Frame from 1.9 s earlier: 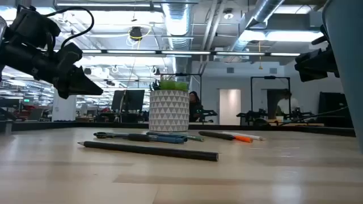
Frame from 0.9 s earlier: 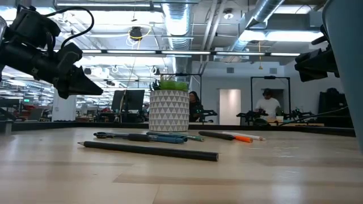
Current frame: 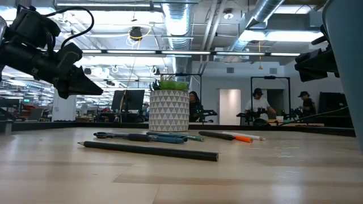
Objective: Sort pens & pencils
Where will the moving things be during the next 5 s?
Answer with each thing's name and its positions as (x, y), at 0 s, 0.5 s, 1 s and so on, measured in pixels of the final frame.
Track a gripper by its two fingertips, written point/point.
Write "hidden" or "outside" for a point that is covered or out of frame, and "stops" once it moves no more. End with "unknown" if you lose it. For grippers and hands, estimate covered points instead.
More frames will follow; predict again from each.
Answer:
robot's left gripper: (100, 94)/(101, 94) (100, 94)/(101, 94) (100, 94)/(101, 94) (100, 94)/(101, 94) (100, 94)/(101, 94) (100, 94)/(101, 94) (101, 94)/(101, 93) (101, 92)/(102, 91) (102, 91)/(103, 90) (108, 76)/(108, 75) (113, 45)/(113, 44)
robot's right gripper: (304, 65)/(296, 68) (305, 65)/(296, 68) (305, 65)/(296, 68) (304, 65)/(296, 68) (304, 65)/(296, 68) (296, 64)/(289, 66) (278, 54)/(277, 56) (277, 47)/(276, 50) (275, 50)/(275, 53) (274, 44)/(274, 47) (272, 31)/(273, 35)

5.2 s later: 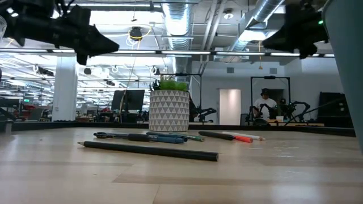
robot's left gripper: (119, 50)/(119, 48) (128, 76)/(128, 75) (132, 71)/(132, 70) (134, 71)/(134, 70) (131, 63)/(130, 61) (134, 45)/(133, 42) (133, 37)/(131, 34) stops
robot's right gripper: (262, 44)/(264, 47) (242, 73)/(245, 76) (237, 97)/(241, 99) (224, 113)/(229, 114) (223, 108)/(229, 109) (231, 116)/(238, 117) (231, 127)/(238, 128) (234, 133)/(241, 133) (235, 133)/(242, 134) (235, 128)/(242, 128) (235, 129)/(242, 130)

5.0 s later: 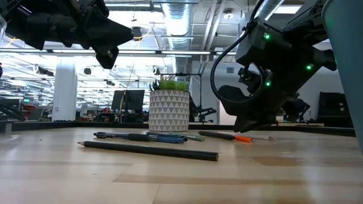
robot's right gripper: (235, 129)/(242, 130) (237, 134)/(244, 134) (239, 134)/(247, 135) (236, 137)/(243, 137) (237, 136)/(244, 137) (239, 137)/(243, 137) stops

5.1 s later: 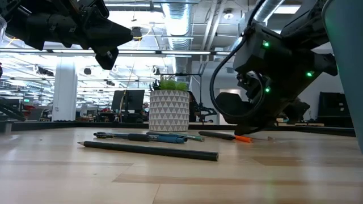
white pencil: (248, 136) (246, 103) (244, 70) (247, 46) (258, 21) hidden hidden hidden hidden hidden hidden
robot's right gripper: (236, 134)/(240, 134) (228, 125)/(231, 124) (224, 88)/(228, 88) (231, 42)/(234, 43) (232, 28)/(234, 29) outside outside outside outside outside outside

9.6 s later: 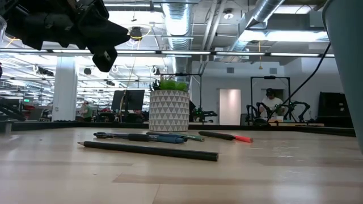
orange pencil: (231, 137) (231, 137) (231, 137) (231, 137) (231, 137) (231, 137) (231, 137) (229, 137) (230, 137) (238, 137) (240, 137)
robot's left gripper: (130, 37)/(128, 34) (129, 37)/(128, 33) (128, 40)/(126, 36) (128, 43)/(127, 40) (128, 45)/(127, 42) stops
robot's right gripper: outside (272, 34)/(272, 44) (221, 62)/(225, 70) (218, 99)/(225, 104) (230, 108)/(237, 112) (231, 110)/(239, 114) (228, 109)/(236, 113) (225, 114)/(232, 118) (220, 131)/(228, 133) (230, 133)/(238, 134) (233, 133)/(241, 134)

